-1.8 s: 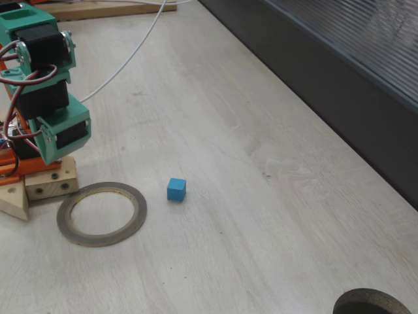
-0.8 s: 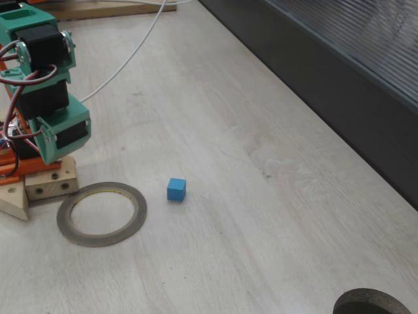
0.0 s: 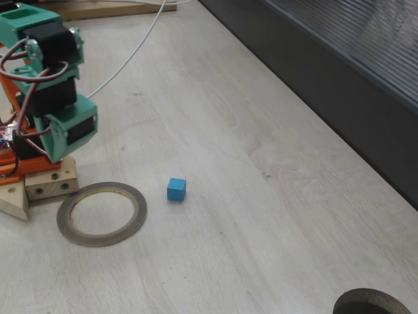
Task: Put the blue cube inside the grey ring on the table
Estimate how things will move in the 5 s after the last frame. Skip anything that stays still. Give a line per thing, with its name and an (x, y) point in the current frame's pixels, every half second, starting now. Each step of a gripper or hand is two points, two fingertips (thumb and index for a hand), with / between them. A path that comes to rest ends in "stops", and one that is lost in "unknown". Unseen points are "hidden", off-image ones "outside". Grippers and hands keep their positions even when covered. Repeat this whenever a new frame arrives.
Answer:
human hand: outside outside outside outside outside outside (73, 8)/(84, 4) (78, 12)/(86, 5) (80, 9)/(97, 6) (81, 7)/(106, 7) (84, 5)/(106, 10)
gripper: (70, 167)/(70, 167) (95, 146)/(95, 146) (97, 153)/(97, 153) (162, 175)/(162, 175) (181, 182)/(181, 182) (177, 189)/(177, 189) (176, 189)/(176, 189) (175, 189)/(175, 189) (176, 189)/(176, 189) (176, 190)/(171, 206) (164, 185)/(155, 211)

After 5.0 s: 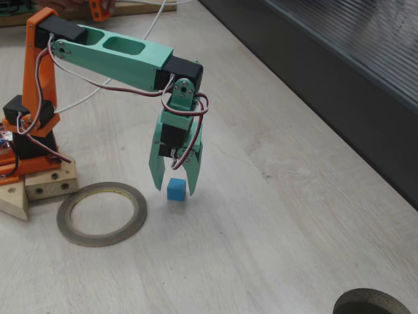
human hand: (84, 5)/(106, 10) (84, 10)/(105, 15) (90, 18)/(106, 19) (104, 29)/(108, 19) (105, 28)/(108, 18) (104, 27)/(108, 17) (103, 20)/(108, 11) (97, 17)/(106, 10) (89, 16)/(104, 12) (86, 16)/(102, 13) (84, 16)/(101, 15)
gripper: (164, 185)/(155, 211) (164, 185)/(154, 212) (158, 190)/(149, 217) (158, 191)/(148, 217) (158, 191)/(148, 217) (158, 191)/(151, 209) (158, 191)/(152, 208) (165, 184)/(159, 201) (165, 184)/(159, 201) (165, 184)/(159, 202) (165, 184)/(154, 212)

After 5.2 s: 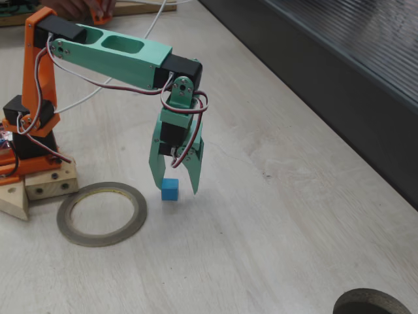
blue cube: (170, 189) (170, 189) (170, 189) (170, 189) (168, 189) (167, 189) (167, 189) (167, 189) (172, 181) (168, 172) (142, 196)
human hand: (84, 16)/(100, 16) (89, 23)/(101, 20) (100, 27)/(106, 20) (101, 27)/(105, 18) (102, 27)/(106, 17) (103, 26)/(108, 15) (103, 25)/(107, 14) (93, 21)/(101, 13) (80, 5)/(92, 3) (69, 5)/(84, 2) (52, 8)/(78, 4)
gripper: (165, 184)/(154, 212) (153, 185)/(141, 213) (151, 187)/(140, 215) (149, 188)/(137, 216) (156, 193)/(150, 208) (164, 196)/(159, 210) (164, 196)/(159, 210) (164, 196)/(161, 207) (174, 188)/(170, 199) (178, 180)/(175, 190) (147, 222)/(135, 233)

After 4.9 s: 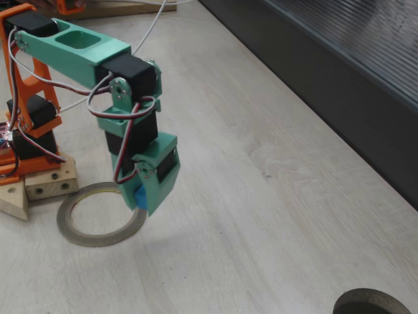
blue cube: (144, 197) (133, 194) (106, 176) (89, 172) (92, 186) (93, 193) (87, 195) (86, 194) (86, 197) (87, 202) (88, 207)
human hand: (52, 8)/(78, 4) outside outside outside (53, 13)/(65, 16) (54, 17)/(63, 23) (53, 18)/(61, 24) (53, 18)/(61, 23) (53, 16)/(62, 21) (54, 13)/(64, 19) (55, 11)/(65, 16)
gripper: (151, 219)/(140, 229) (135, 214)/(123, 224) (110, 187)/(97, 196) (89, 183)/(77, 192) (99, 203)/(87, 212) (93, 214)/(80, 222) (87, 212)/(73, 220) (86, 212)/(73, 220) (86, 212)/(73, 220) (86, 212)/(71, 221) (86, 211)/(47, 234)

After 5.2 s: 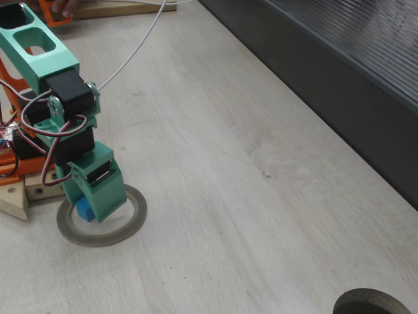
gripper: (87, 211)/(48, 234) (90, 201)/(48, 225) (73, 169)/(30, 191) (72, 168)/(29, 190) (72, 169)/(63, 173) (72, 168)/(72, 168) (69, 167)/(69, 167) (65, 165)/(65, 165) stops

